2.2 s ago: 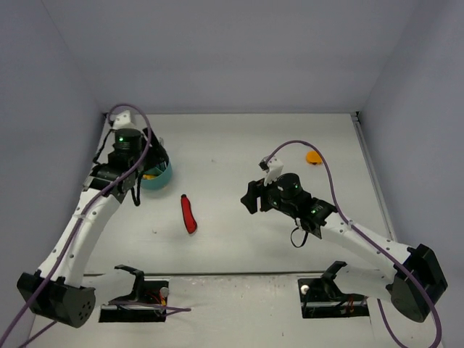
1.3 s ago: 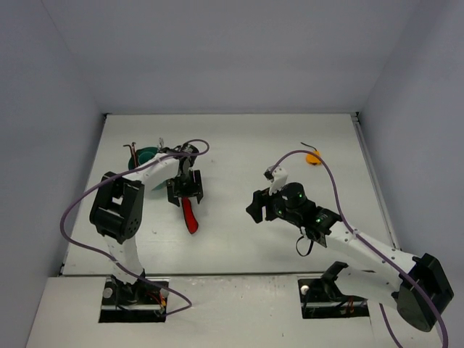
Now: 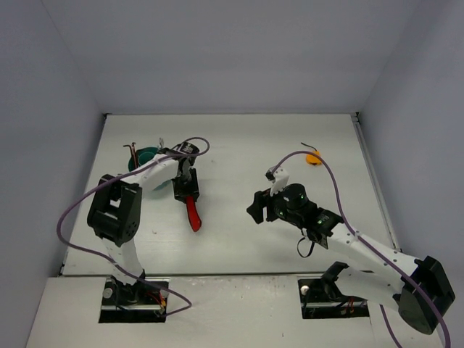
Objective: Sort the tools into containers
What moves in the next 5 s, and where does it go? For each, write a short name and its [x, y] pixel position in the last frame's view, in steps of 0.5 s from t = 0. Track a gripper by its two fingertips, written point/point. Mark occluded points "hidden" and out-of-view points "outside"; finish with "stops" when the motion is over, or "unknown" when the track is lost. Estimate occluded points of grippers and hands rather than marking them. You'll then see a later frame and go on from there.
red utility knife: [193, 212] hidden hidden hidden hidden hidden [144, 155] stops
robot's left gripper: [186, 201]/[194, 200] [161, 142]/[171, 141] [122, 127]/[131, 124] [128, 127]/[137, 124] [133, 141]/[141, 138] [130, 148]/[143, 144] [139, 144]/[157, 140] [168, 156]/[175, 155] [168, 162]/[177, 162] [157, 165]/[168, 163] [155, 163]/[170, 160]

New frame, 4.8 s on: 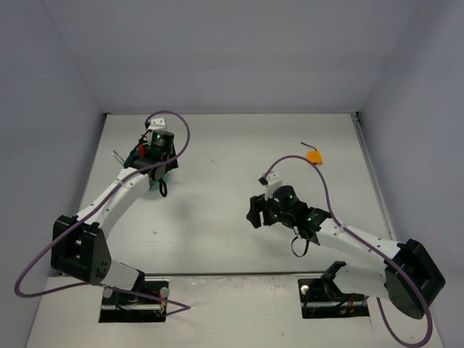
yellow tape measure: [314, 157] [314, 157] [314, 157] [314, 157] [307, 159] [264, 168] [228, 170] [214, 172] [212, 173] [210, 173] [201, 168]
robot's left gripper: [157, 162]/[169, 160] [147, 160]/[168, 156] [144, 177]/[168, 175] [145, 181]/[169, 178] [146, 180]/[169, 177] [165, 179]/[185, 175] [184, 171]/[200, 165] [197, 173]/[213, 168] [206, 172]/[216, 169] [211, 171]/[215, 169] [194, 157]/[199, 156]
robot's right gripper: [247, 216]/[262, 209] [264, 180]/[283, 179] [298, 144]/[320, 150] [301, 157]/[322, 157] [305, 159]/[317, 158] [255, 171]/[267, 165] [220, 173]/[230, 161] [210, 181]/[219, 168] [207, 182]/[215, 168] [207, 182]/[215, 169] [215, 191]/[229, 171]

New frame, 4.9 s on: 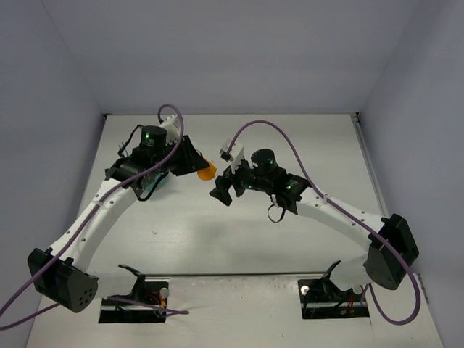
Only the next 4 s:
yellow tape measure: [207, 170] [177, 157] [157, 151] [159, 160] stops
robot's left gripper: [201, 165]/[206, 163] [163, 138]/[169, 136] [151, 141]/[157, 140] [154, 154]/[160, 153] [154, 154]/[160, 153] [153, 154]/[163, 153] [146, 133]/[165, 132] [75, 191]/[105, 181] [79, 212]/[108, 199]
robot's right gripper: [211, 192]/[224, 171] [227, 195]/[245, 177] [229, 201]/[247, 184] [228, 203]/[246, 186] [228, 203]/[246, 186] [229, 205]/[247, 188] [245, 189]/[269, 175] [301, 165]/[334, 165] [306, 170]/[339, 173]

